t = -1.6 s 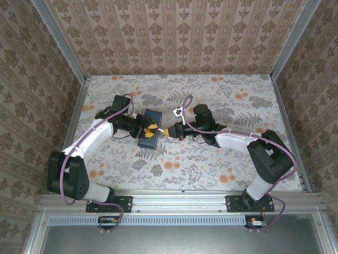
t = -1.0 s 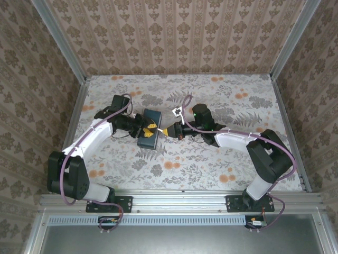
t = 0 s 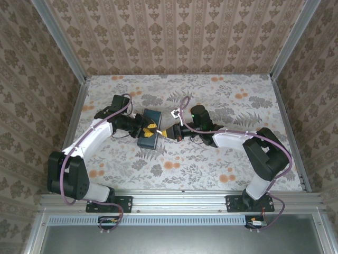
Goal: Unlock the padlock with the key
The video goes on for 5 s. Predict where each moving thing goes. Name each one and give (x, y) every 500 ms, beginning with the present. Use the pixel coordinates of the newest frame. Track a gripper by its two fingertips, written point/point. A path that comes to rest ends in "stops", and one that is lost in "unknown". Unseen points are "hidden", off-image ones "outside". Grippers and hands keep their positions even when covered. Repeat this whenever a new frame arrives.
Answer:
dark blue lockable box: (149, 129) (149, 129) (149, 129) (148, 128) (147, 127) (146, 126) (146, 127) (146, 130) (145, 131) stops

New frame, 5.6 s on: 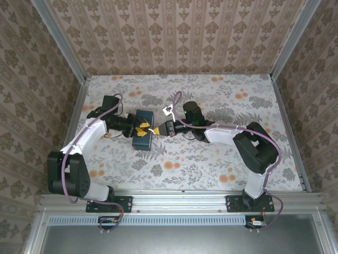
robot's right gripper: (154, 131)/(154, 131) (155, 132)/(155, 132) (155, 133)/(155, 133) (155, 131)/(155, 131) (154, 130)/(154, 130) (153, 130)/(153, 130) (153, 130)/(153, 130) (152, 129)/(152, 129) (146, 124)/(148, 124) (153, 120)/(155, 120) (148, 129)/(149, 129)

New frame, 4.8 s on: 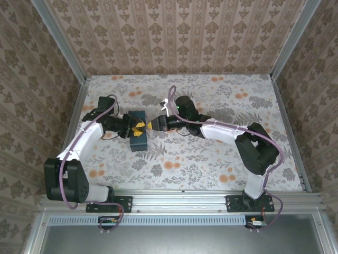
robot's right gripper: (148, 126)/(150, 126) (148, 130)/(149, 130) (146, 129)/(146, 129) (159, 128)/(162, 122) (147, 132)/(148, 125) (146, 134)/(147, 128) (145, 137)/(146, 132) (145, 135)/(146, 129) stops

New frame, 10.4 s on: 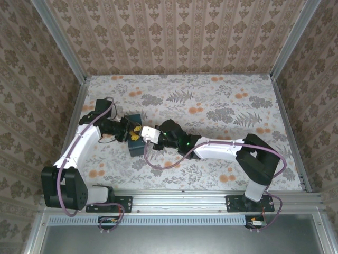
robot's left gripper: (140, 134)/(142, 130) (141, 134)/(143, 130) (136, 134)/(139, 125) (124, 131)/(126, 122) (118, 129)/(123, 122) (119, 130)/(125, 124) (120, 130)/(126, 124) stops
robot's right gripper: (145, 136)/(145, 134) (147, 136)/(147, 135) (150, 134)/(153, 130) (141, 128)/(145, 123) (140, 136)/(143, 129) (140, 135)/(143, 128) (140, 129)/(143, 126) (140, 123)/(143, 122) (138, 125)/(142, 123) (138, 121)/(146, 116) (137, 128)/(145, 122)

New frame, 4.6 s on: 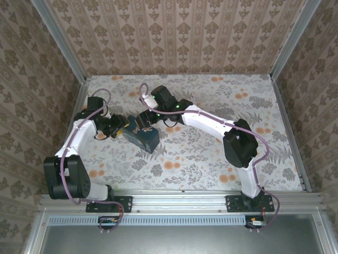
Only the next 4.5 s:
dark blue lockable box: (141, 134) (141, 134) (142, 134) (144, 134) (150, 131) (152, 130) (152, 130) (153, 128) (154, 123) (152, 123)
small silver key with ring: (138, 128) (138, 129) (148, 125) (158, 121) (180, 129) hidden hidden hidden hidden hidden
robot's left gripper: (122, 131)/(128, 125) (122, 131)/(128, 125) (122, 132)/(128, 125) (127, 130)/(133, 124) (138, 121)/(144, 116) (121, 115)/(127, 109) (118, 125)/(124, 119) (118, 125)/(124, 118) (118, 123)/(124, 116) (118, 122)/(124, 115)
robot's right gripper: (137, 122)/(146, 116) (137, 128)/(145, 123) (141, 125)/(144, 124) (157, 121)/(160, 120) (188, 133)/(195, 133) (165, 124)/(181, 117) (150, 141)/(166, 131) (151, 137)/(164, 132) (156, 128)/(165, 133) (154, 132)/(168, 135)

